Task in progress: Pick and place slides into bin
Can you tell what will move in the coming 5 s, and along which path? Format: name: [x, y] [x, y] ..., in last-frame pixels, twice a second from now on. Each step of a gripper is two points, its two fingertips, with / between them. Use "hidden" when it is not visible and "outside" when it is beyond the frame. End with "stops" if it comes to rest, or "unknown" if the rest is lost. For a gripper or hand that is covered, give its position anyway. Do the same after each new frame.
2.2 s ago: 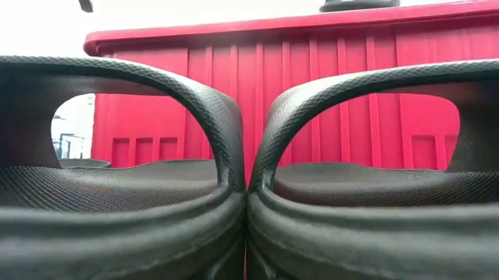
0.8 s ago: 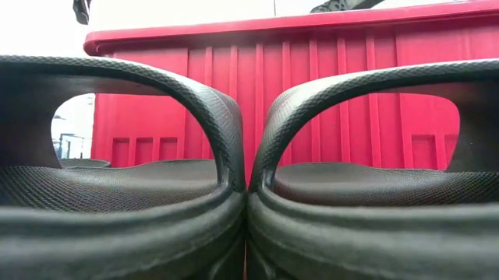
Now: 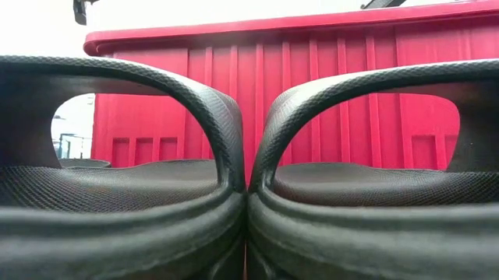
black slide sandal: [382, 175] [382, 175] [382, 175] [382, 175] [382, 175] [382, 175] [382, 175] [382, 175] [382, 175] [386, 164] [314, 36]
left gripper: [78, 23]/[85, 24] [80, 21]/[87, 23] [81, 23]/[88, 23] [93, 12]/[99, 13] outside outside outside [349, 39]/[390, 0] [339, 152]/[394, 37] [385, 90]/[422, 42] outside

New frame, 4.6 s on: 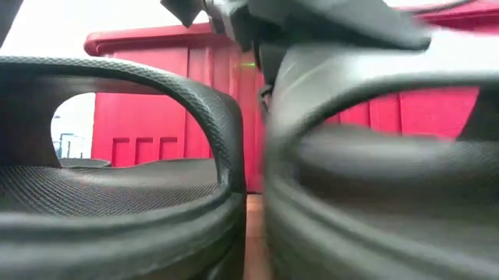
black slide sandal: [387, 162] [296, 5] hidden hidden hidden hidden hidden hidden hidden hidden hidden
left gripper: [394, 78]/[427, 43] outside outside [242, 51]/[246, 43] [243, 61]/[247, 54] [245, 79]/[249, 71] [233, 100]/[238, 91] [226, 96]/[245, 75] [212, 77]/[237, 55] [184, 71]/[212, 54] [168, 74]/[195, 62]

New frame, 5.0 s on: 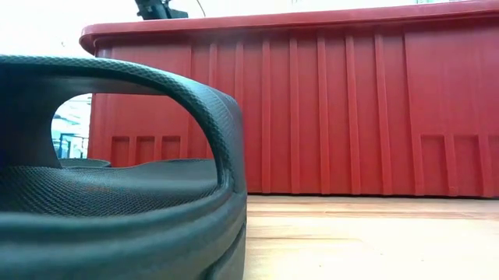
red plastic bin: [300, 103] [300, 103] [290, 103] [270, 101] [270, 101] [270, 101] [270, 101] [270, 101] [270, 100] [273, 104] [276, 108]
left gripper: [168, 74]/[195, 62] [160, 66]/[183, 58] [160, 66]/[183, 58] [156, 62]/[179, 54] [172, 51]/[197, 37] outside outside outside outside outside outside

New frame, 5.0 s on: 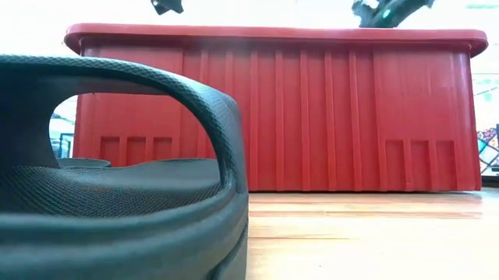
left gripper: outside outside outside outside outside outside [121, 82]/[101, 0] [163, 144]/[140, 68] [142, 147]/[115, 69] [114, 134]/[92, 68] [92, 111]/[80, 66]

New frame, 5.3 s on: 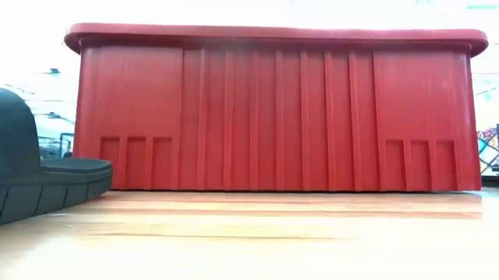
right gripper: outside outside outside outside outside [308, 74]/[316, 76] [329, 76]/[337, 78] [350, 77]/[358, 79] [362, 80]/[369, 81] [366, 83]/[374, 85] [369, 85]/[377, 86]

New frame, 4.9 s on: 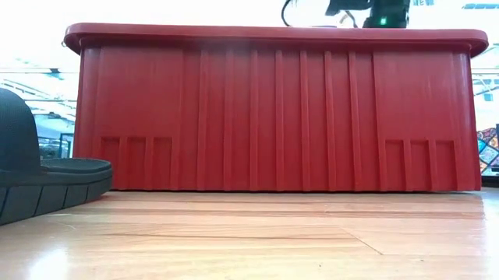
right gripper: [370, 86]/[378, 87] [363, 80]/[371, 82] [356, 75]/[364, 76] outside outside outside outside outside outside outside outside

